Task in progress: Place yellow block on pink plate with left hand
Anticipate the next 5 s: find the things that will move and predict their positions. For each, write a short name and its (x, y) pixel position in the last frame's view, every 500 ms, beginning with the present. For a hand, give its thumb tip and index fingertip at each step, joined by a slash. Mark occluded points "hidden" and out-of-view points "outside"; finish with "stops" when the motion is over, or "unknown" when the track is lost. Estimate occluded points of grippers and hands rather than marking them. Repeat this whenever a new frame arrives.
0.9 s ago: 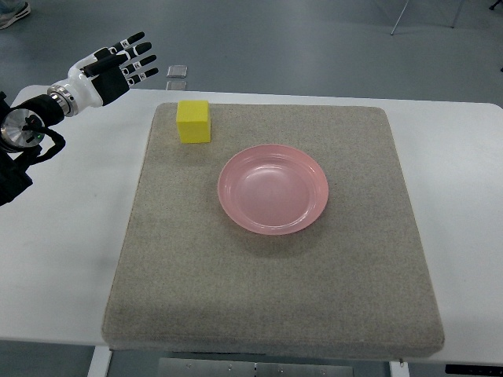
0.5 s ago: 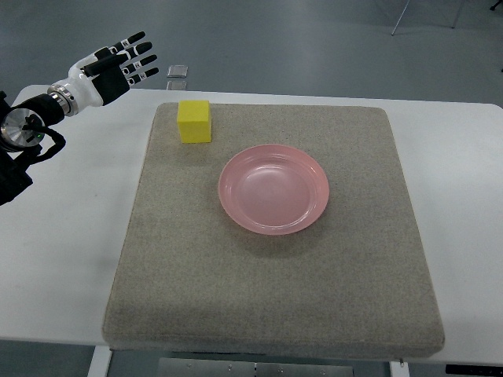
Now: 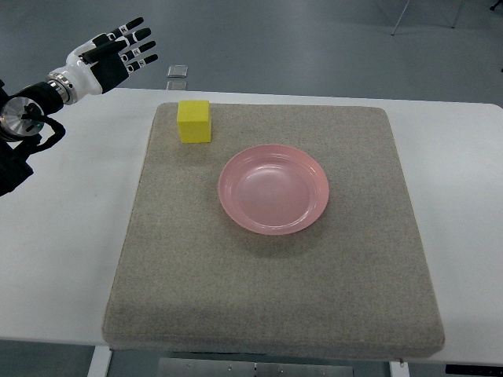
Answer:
yellow block: (193, 122) (193, 122) (193, 122) (193, 122) (193, 122) (194, 121) (193, 100) (246, 112) (258, 159) (268, 183) (272, 184)
white and black robot hand: (125, 44)/(142, 20) (140, 51)/(154, 21) (182, 98)/(188, 49) (191, 117)/(206, 67) (197, 145)/(218, 97) (198, 140)/(216, 106) (199, 116)/(210, 94) (247, 131)/(264, 107) (254, 176)/(278, 159) (255, 201)/(299, 171) (246, 177)/(293, 123)

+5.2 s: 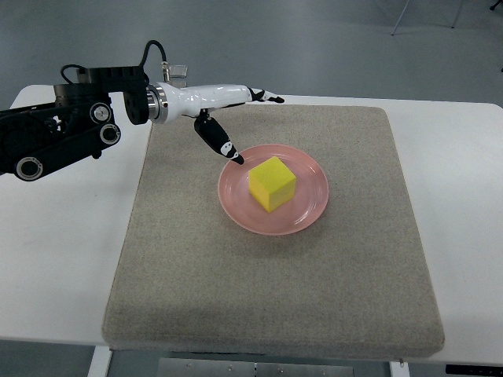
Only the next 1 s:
white and black robot hand: (242, 163)/(283, 101) (197, 106)/(198, 60) (155, 63)/(155, 38)

